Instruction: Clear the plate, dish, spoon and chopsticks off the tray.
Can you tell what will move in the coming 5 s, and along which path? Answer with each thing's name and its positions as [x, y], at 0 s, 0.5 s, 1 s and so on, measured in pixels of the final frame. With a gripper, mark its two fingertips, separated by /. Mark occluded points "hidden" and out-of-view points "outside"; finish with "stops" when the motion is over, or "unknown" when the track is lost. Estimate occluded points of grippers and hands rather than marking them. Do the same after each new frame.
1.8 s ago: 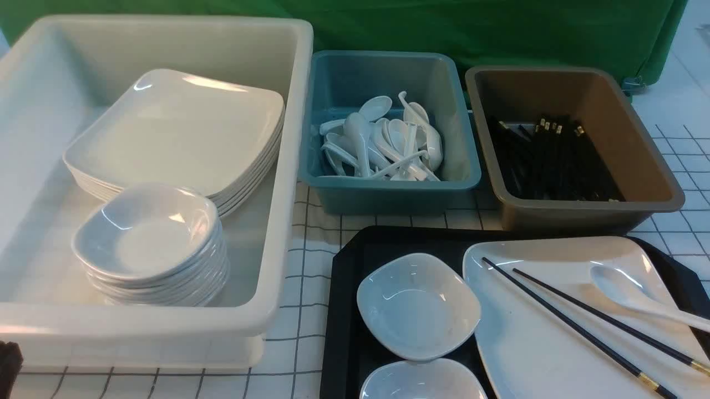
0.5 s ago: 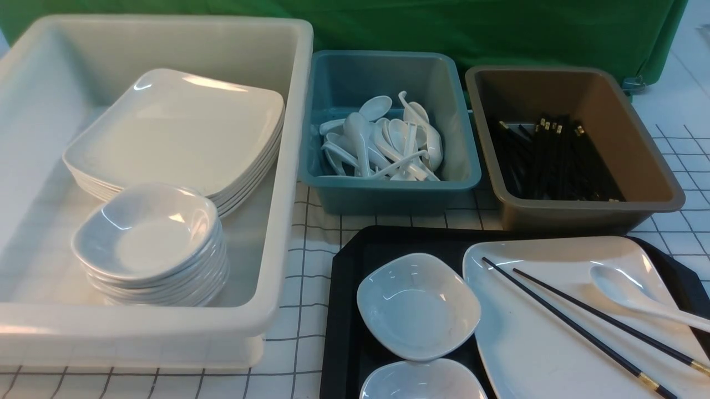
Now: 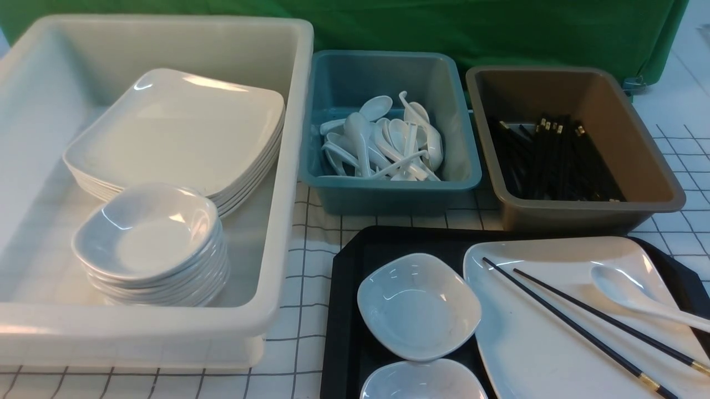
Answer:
white soup spoon: [641, 297] [641, 297] [641, 297] [641, 297] [641, 297] [645, 292] [649, 268] [570, 158] [448, 112] [404, 135] [405, 140]
robot's left gripper: outside [96, 216]/[98, 216] [278, 268]/[278, 268] [467, 298]/[467, 298] [481, 293]/[482, 294] [482, 289]/[483, 290] [495, 240]/[496, 240] [394, 91]/[395, 91] [333, 97]/[334, 98] [308, 117]/[309, 118] [395, 212]/[396, 213]
robot's right gripper: outside outside outside [655, 314]/[675, 305] [653, 305]/[674, 291] [660, 325]/[677, 306] [665, 308]/[674, 302] [602, 183]/[611, 179] [420, 81]/[430, 79] [431, 110]/[452, 103] [572, 245]/[598, 228]

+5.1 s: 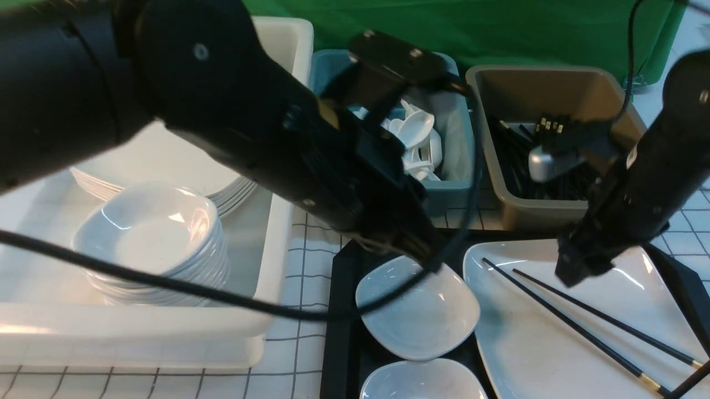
black chopstick with gold band: [586, 332] [586, 332] [591, 336] [591, 305] [585, 223] [579, 141] [558, 158] stops
black chopstick with gold band: [617, 323] [617, 323] [611, 337] [604, 314] [596, 233] [587, 152] [568, 155] stops
robot's left gripper: [424, 233]/[425, 234] [452, 267]/[453, 268] [452, 269]/[453, 269] [459, 268]/[460, 269] [492, 176]/[493, 176] [504, 60]/[505, 61] [475, 122]/[475, 122] [398, 262]/[399, 262] [392, 334]/[409, 359] [386, 352]/[404, 394] [378, 362]/outside
robot's right gripper: [564, 276]/[599, 253] [548, 321]/[586, 293] [566, 327]/[575, 320] [575, 325]/[577, 322] [565, 210]/[567, 207] [565, 46]/[569, 44] [542, 88]/[567, 77] [599, 84]/[600, 84] [658, 222]/[659, 221] [668, 254]/[669, 253] [667, 248]/[668, 247]

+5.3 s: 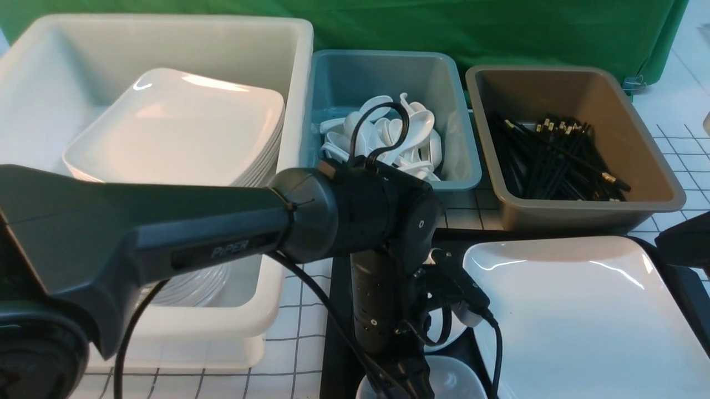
small white dish: [420, 388] [428, 327] [436, 267] [294, 192] [144, 164] [131, 222] [149, 227] stops
small white dish: [414, 301] [412, 306] [410, 310] [409, 311] [409, 311] [409, 311] [409, 311] [409, 311] [409, 306] [412, 236] [193, 108]
robot's left gripper: [384, 382]/outside [386, 386]/[391, 395] [446, 273]/[448, 276] [236, 83]/[238, 83] [74, 180]/[77, 180] [24, 169]/[73, 165] [322, 197]/[323, 198] [426, 342]/[442, 379] [428, 344]/[439, 371] [454, 287]/[455, 289] [228, 56]/[230, 58]
robot's right gripper: [667, 247]/[667, 246] [667, 246]/[667, 245] [648, 241]/[648, 240] [508, 272]/[508, 271] [441, 262]/[442, 260] [496, 222]/[496, 221] [685, 196]/[686, 196] [649, 256]/[650, 256] [647, 256]/[648, 255] [650, 215]/[651, 215] [522, 138]/[523, 138]

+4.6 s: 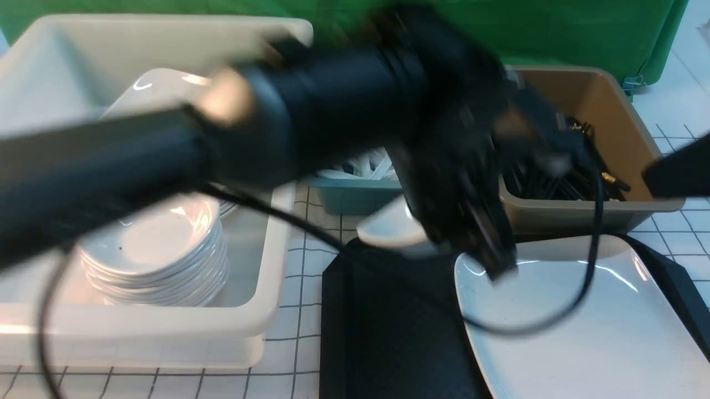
small white dish: [413, 219] [138, 80] [138, 216] [152, 219] hidden hidden hidden hidden [144, 222] stops
large white square plate: [584, 326] [584, 326] [584, 326] [584, 326] [584, 326] [584, 326] [577, 305] [559, 252] [542, 199] [425, 145] [243, 90]
robot's left gripper: [458, 235]/[460, 237] [174, 73]/[177, 74] [163, 201]/[167, 203] [165, 144]/[210, 161] [424, 201]/[426, 201] [453, 248]/[491, 262] [465, 264]/[491, 271] [486, 248]/[492, 250] [497, 141]/[499, 142] outside outside
robot's right gripper: [653, 183]/[654, 183] [453, 155]/[454, 154] [351, 134]/[352, 133] [549, 108]/[550, 106] outside outside outside outside outside outside outside

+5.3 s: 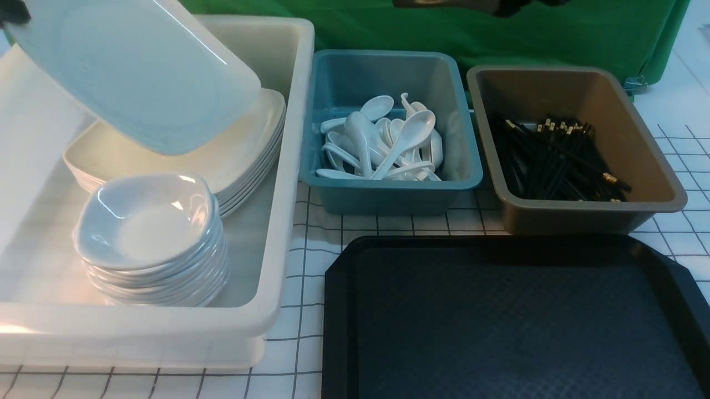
large white square plate: [133, 58] [146, 91] [162, 119] [174, 132] stops
robot's left gripper: [12, 11]/[14, 9] [48, 67]/[60, 60] [25, 101]/[67, 90] [97, 77]/[99, 77] [189, 47]/[189, 47] [83, 247]/[83, 247] [52, 237]/[53, 237] [49, 237]/[51, 238] [8, 278]/[10, 278] [4, 354]/[6, 354] [15, 356]/[16, 356]
robot's right gripper: outside outside [397, 24]/[398, 24] [503, 32]/[503, 32] outside outside outside outside outside stops

